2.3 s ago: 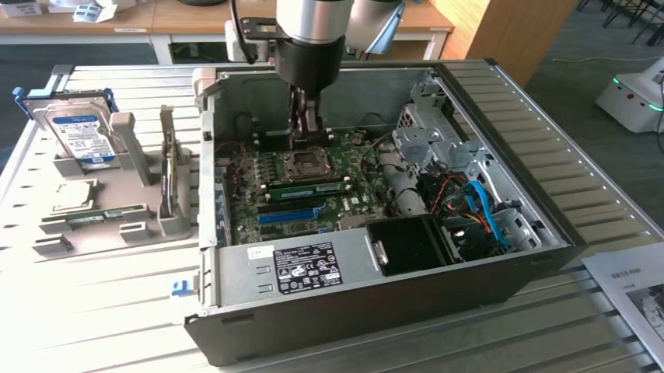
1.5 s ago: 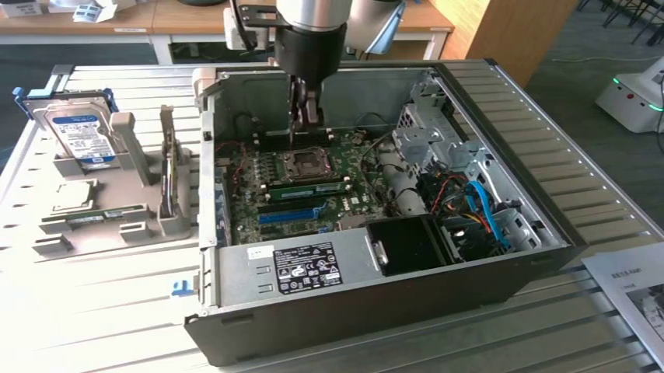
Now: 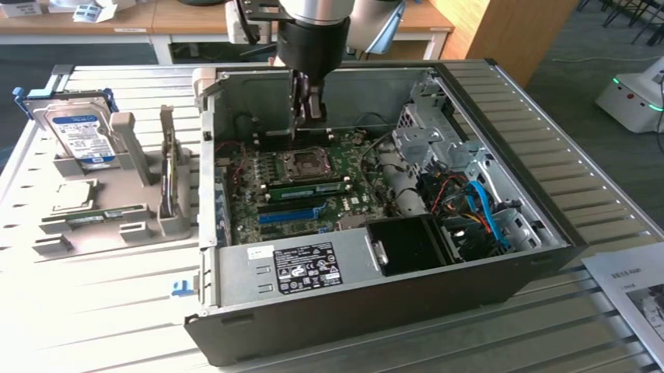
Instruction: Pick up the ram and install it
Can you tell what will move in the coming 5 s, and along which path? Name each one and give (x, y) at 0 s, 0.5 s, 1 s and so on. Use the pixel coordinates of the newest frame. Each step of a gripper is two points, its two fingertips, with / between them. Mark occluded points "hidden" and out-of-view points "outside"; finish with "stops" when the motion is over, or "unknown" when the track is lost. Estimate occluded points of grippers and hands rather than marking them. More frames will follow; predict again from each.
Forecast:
robot gripper: (293, 140)/(296, 137) (298, 139)/(301, 136) (304, 139)/(307, 135) (309, 138)/(312, 135) (312, 138)/(315, 134) (313, 137)/(316, 134) (315, 137)/(318, 134) (316, 136)/(319, 133) stops

